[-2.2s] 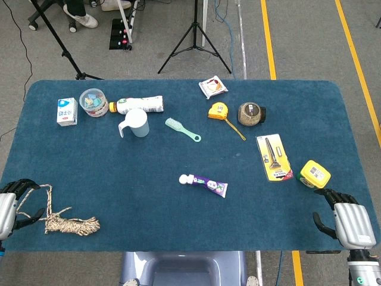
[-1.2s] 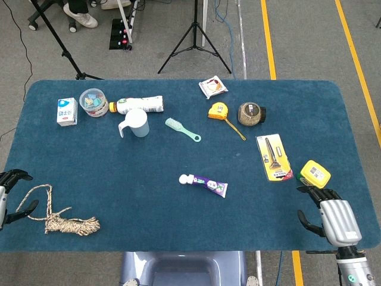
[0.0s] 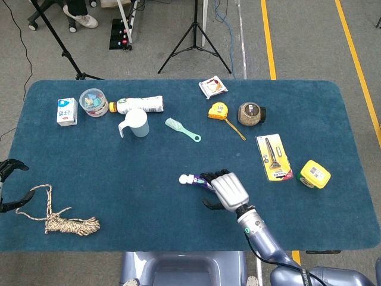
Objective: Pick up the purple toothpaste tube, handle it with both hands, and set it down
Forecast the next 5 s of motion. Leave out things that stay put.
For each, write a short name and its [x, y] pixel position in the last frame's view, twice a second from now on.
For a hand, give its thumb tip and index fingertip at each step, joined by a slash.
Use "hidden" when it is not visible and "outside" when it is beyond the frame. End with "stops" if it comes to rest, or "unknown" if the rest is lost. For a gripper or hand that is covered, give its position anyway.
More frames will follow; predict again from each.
purple toothpaste tube: [205, 184] [205, 184] [206, 183] [209, 179] [212, 174] [212, 174] [212, 174] [213, 173] [205, 181] [195, 191] [184, 198]
left robot hand: [33, 191]/[29, 169] [28, 193]/[23, 170] [25, 193]/[19, 171] [26, 193]/[19, 171] [29, 194]/[23, 171] [23, 195]/[16, 173] [18, 197]/[12, 175] [23, 197]/[16, 175] [55, 194]/[55, 171] [96, 191]/[103, 164] [134, 195]/[149, 157]
right robot hand: [203, 201]/[199, 176] [202, 197]/[199, 168] [206, 191]/[204, 164] [212, 186]/[211, 162] [217, 181]/[216, 160] [214, 181]/[214, 163] [214, 180]/[213, 164] [217, 179]/[215, 163] [209, 188]/[207, 171] [198, 197]/[197, 181] [189, 203]/[186, 186]

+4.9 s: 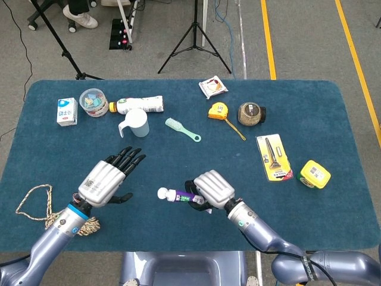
left robot hand: [132, 194]/[145, 155] [146, 200]/[162, 163] [157, 201]/[174, 164] [161, 198]/[179, 160] [163, 194]/[181, 155] [169, 189]/[185, 152] [174, 185]/[190, 155] [164, 193]/[171, 155] [176, 189]/[182, 162] [186, 193]/[196, 166] [191, 194]/[199, 166]
right robot hand: [190, 203]/[187, 185] [185, 204]/[182, 187] [185, 204]/[182, 187] [186, 206]/[184, 188] [190, 206]/[188, 189] [190, 207]/[188, 189] [188, 206]/[185, 188] [186, 206]/[185, 187] [180, 208]/[179, 188] [177, 206]/[176, 186] [177, 204]/[176, 184]

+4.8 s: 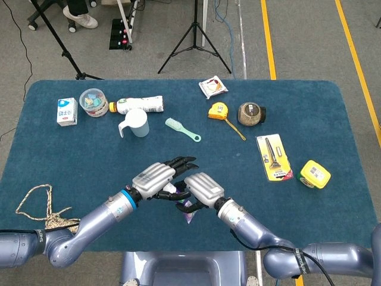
purple toothpaste tube: [181, 200] [183, 198] [184, 194] [184, 192] [187, 191] [193, 187] [207, 184] [215, 182] [216, 178] [213, 173] [202, 162]
left robot hand: [190, 194]/[199, 167] [191, 192]/[199, 163] [188, 184]/[197, 153] [190, 180]/[200, 155] [193, 180]/[202, 158] [189, 183]/[194, 158] [157, 176]/[160, 143] [122, 174]/[121, 136] [96, 177]/[91, 140] [85, 176]/[79, 141] [80, 176]/[73, 141]
right robot hand: [177, 205]/[176, 185] [177, 202]/[177, 182] [178, 198]/[179, 178] [177, 196]/[179, 176] [180, 194]/[180, 174] [186, 191]/[186, 172] [202, 186]/[201, 168] [211, 184]/[209, 168] [210, 180]/[208, 160] [209, 173]/[211, 149] [209, 169]/[215, 141]

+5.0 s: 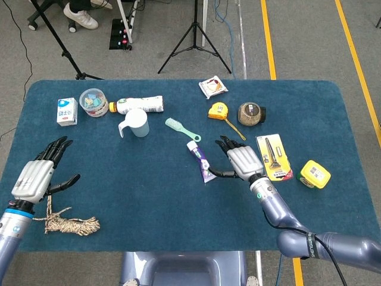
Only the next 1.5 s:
purple toothpaste tube: [202, 162] [217, 147] stops
left robot hand: [80, 176]/[73, 141] [74, 184]/[62, 160] [55, 195]/[42, 181] [45, 214]/[33, 201]
right robot hand: [209, 169]/[215, 141] [240, 162]/[249, 143] [276, 176]/[288, 166] [308, 198]/[321, 190]

